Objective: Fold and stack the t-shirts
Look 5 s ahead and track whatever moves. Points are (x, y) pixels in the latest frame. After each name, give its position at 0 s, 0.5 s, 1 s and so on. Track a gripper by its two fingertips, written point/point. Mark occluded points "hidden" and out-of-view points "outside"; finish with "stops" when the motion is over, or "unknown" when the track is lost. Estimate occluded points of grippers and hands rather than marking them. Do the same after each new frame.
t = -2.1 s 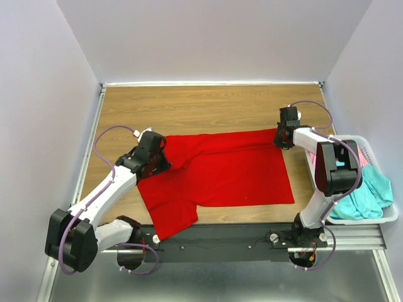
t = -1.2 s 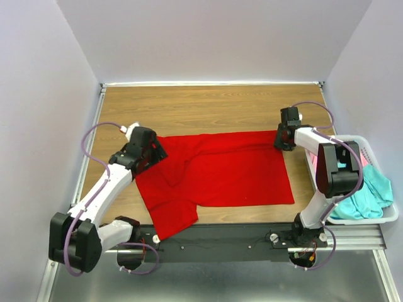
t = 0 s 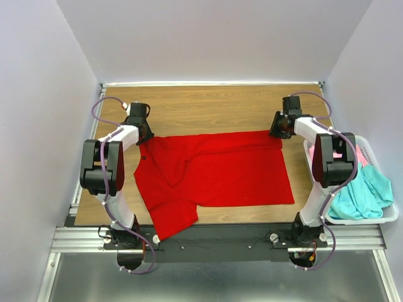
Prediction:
robot's left gripper: (143, 138)/(147, 136) (141, 131)/(141, 131) (139, 129)/(139, 129) (127, 122)/(139, 118) (128, 142)/(140, 137) stops
robot's right gripper: (269, 134)/(274, 136) (271, 134)/(275, 136) (271, 132)/(276, 134) (259, 124)/(264, 127) (192, 153)/(196, 154) (185, 154)/(187, 156) (183, 155)/(185, 157) (183, 157)/(183, 157) (185, 155)/(185, 155) (192, 158)/(192, 158) (192, 152)/(192, 152)

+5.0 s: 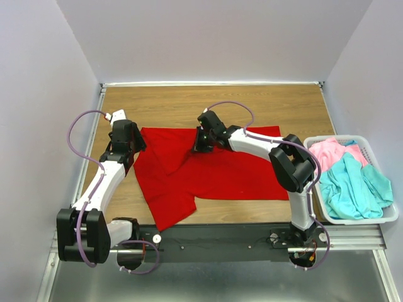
robot's right gripper: (192, 151)/(192, 151) (197, 151)/(200, 152) (193, 158)/(198, 158) (189, 155)/(193, 155) (187, 154)/(191, 154) (192, 155)/(192, 155) (192, 157)/(192, 157) (197, 158)/(200, 159) (172, 171)/(176, 168) (165, 176)/(169, 173) (167, 174)/(167, 174)

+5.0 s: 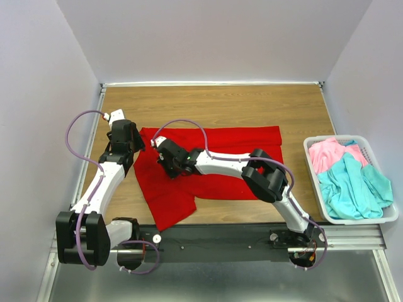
red t-shirt: (208, 169) (208, 169) (208, 169) (208, 169) (208, 169) (209, 162) (213, 138) stops
robot's left gripper: (126, 144)/(138, 140) (126, 144)/(138, 140) (127, 145)/(138, 140) (134, 140)/(146, 136) (152, 138)/(162, 135) (153, 132)/(163, 130) (154, 111)/(165, 108) (139, 125)/(151, 120) (141, 159)/(152, 154) (145, 161)/(153, 157) (150, 158)/(150, 158)
robot's right gripper: (167, 174)/(167, 174) (167, 174)/(167, 174) (163, 174)/(163, 174) (165, 169)/(171, 165) (247, 134)/(254, 135) (259, 130)/(267, 132) (259, 110)/(268, 112) (267, 122)/(279, 125) (268, 153)/(281, 156) (268, 158)/(280, 162) (269, 157)/(282, 161)

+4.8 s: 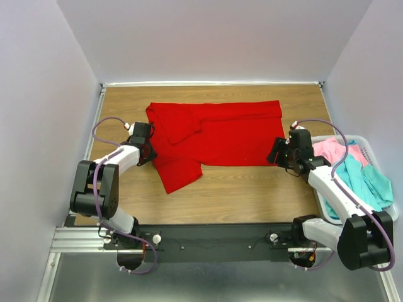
red t-shirt: (213, 138) (211, 140) (208, 141) (206, 142) (206, 142) (206, 142) (206, 140) (205, 133) (203, 128) stops
robot's left gripper: (147, 158)/(152, 157) (149, 158)/(149, 158) (141, 160)/(141, 160) (141, 160)/(141, 160) (140, 160)/(140, 160) (141, 160)/(141, 160) (141, 153)/(141, 153) (143, 132)/(143, 132) (140, 126)/(140, 126) stops
robot's right gripper: (268, 158)/(281, 161) (270, 160)/(282, 164) (273, 164)/(284, 168) (274, 165)/(285, 169) (277, 164)/(286, 168) (281, 166)/(281, 166) (281, 157)/(281, 157) (276, 135)/(276, 135) (280, 129)/(280, 129) (277, 124)/(277, 124) (275, 128)/(275, 128)

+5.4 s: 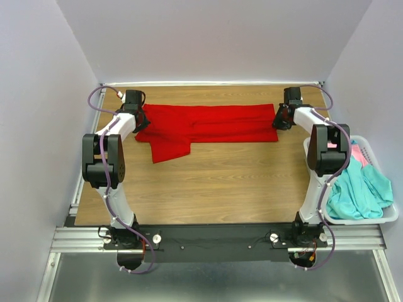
red t-shirt: (203, 127) (203, 127) (203, 127) (204, 127) (205, 126) (208, 124) (208, 124) (208, 124) (208, 124) (208, 124) (212, 127)
robot's left gripper: (142, 127)/(142, 127) (137, 128)/(147, 124) (141, 138)/(154, 134) (154, 159)/(161, 158) (160, 146)/(160, 146) (163, 105)/(163, 105) (158, 107)/(172, 104) (138, 112)/(146, 108) (142, 133)/(143, 132) (136, 137)/(137, 137) (129, 149)/(132, 147)
robot's right gripper: (273, 127)/(277, 128) (273, 124)/(284, 129) (250, 144)/(264, 146) (250, 156)/(264, 158) (250, 156)/(264, 158) (250, 154)/(264, 155) (244, 140)/(257, 142) (254, 131)/(264, 134) (262, 130)/(270, 134) (268, 131)/(275, 135) (270, 135)/(278, 140)

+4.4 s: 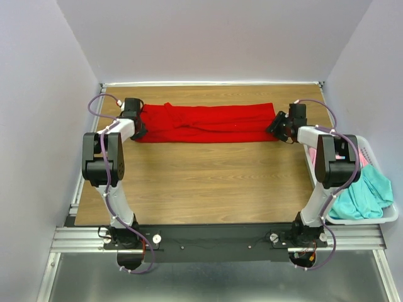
robot's left gripper: (138, 136)/(139, 136) (130, 147)/(131, 146) (125, 141)/(139, 135) (133, 139)/(148, 135) stops
robot's right gripper: (266, 131)/(274, 135) (270, 133)/(277, 138) (256, 131)/(265, 135) (225, 137)/(233, 137) (223, 136)/(228, 136) (225, 126)/(231, 126) (221, 131)/(235, 126) (215, 136)/(229, 126) (217, 131)/(230, 121) (229, 115)/(243, 105) (249, 118)/(265, 114)

